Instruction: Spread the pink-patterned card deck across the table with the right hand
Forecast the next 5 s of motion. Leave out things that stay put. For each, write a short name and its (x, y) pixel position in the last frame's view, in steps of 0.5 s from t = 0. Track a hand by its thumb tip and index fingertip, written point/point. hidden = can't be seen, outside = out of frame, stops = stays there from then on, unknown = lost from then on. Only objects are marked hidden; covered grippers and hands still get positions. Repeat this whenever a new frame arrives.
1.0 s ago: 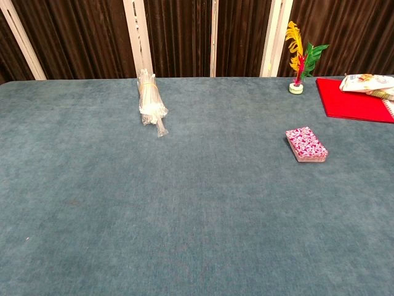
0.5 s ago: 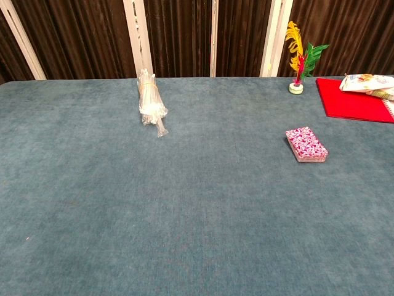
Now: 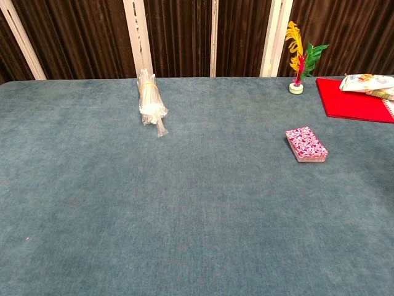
pink-patterned card deck: (307, 144) (307, 144) (307, 144) (307, 144) (307, 144) (308, 144) (302, 141) (279, 140) (267, 157) (266, 160) (267, 161)
pink-patterned card packet: (306, 146) (306, 146) (306, 146) (306, 146) (306, 146) (307, 146) (301, 143) (278, 142) (266, 159) (266, 162) (267, 163)
right hand: outside (350, 138)/(322, 83) (318, 158)/(295, 114) (314, 162)/(292, 120) (308, 162)/(290, 123) (306, 162)/(293, 131) (301, 158)/(286, 127) (280, 159)/(263, 126) (269, 176)/(251, 142) (269, 179)/(251, 142) (274, 179)/(257, 146)

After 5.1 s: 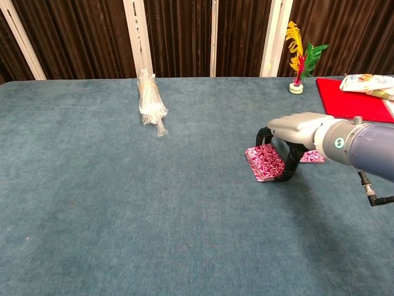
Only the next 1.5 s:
pink-patterned card deck: (267, 161) (284, 148) (324, 136) (352, 142)
right hand: (275, 179)/(258, 147) (292, 166)/(274, 133) (332, 154)/(315, 121) (358, 158)/(344, 128)

